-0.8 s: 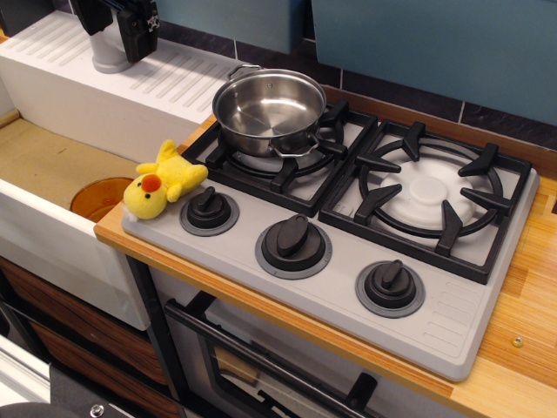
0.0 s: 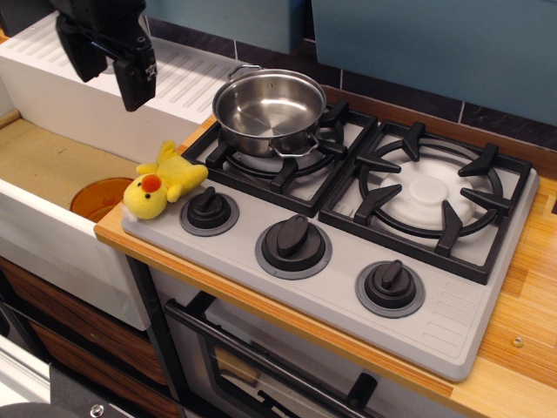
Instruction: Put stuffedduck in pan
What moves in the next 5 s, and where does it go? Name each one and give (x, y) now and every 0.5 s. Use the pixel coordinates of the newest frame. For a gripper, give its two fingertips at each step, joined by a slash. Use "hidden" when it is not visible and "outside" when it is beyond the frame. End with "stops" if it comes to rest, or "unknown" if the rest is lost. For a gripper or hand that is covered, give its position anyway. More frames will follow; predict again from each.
yellow stuffed duck: (163, 182) (163, 182) (163, 182) (162, 181) (160, 180) (154, 169) (125, 121) (139, 76) (182, 34) (227, 26) (242, 58)
black robot gripper: (92, 77)/(133, 108) (115, 105)/(162, 138) (133, 130)/(179, 165) (140, 145)/(178, 173) (147, 160)/(177, 181) (148, 163)/(171, 178) (122, 118)/(144, 134) (136, 73)/(159, 89) (178, 27)/(201, 43) (221, 14)/(246, 31) (222, 23)/(256, 37)

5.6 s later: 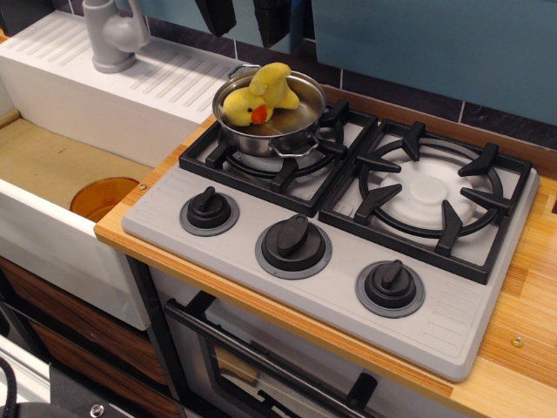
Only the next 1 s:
black robot gripper: (223, 33)/(269, 45) (210, 37)/(257, 54) (198, 42)/(244, 63)

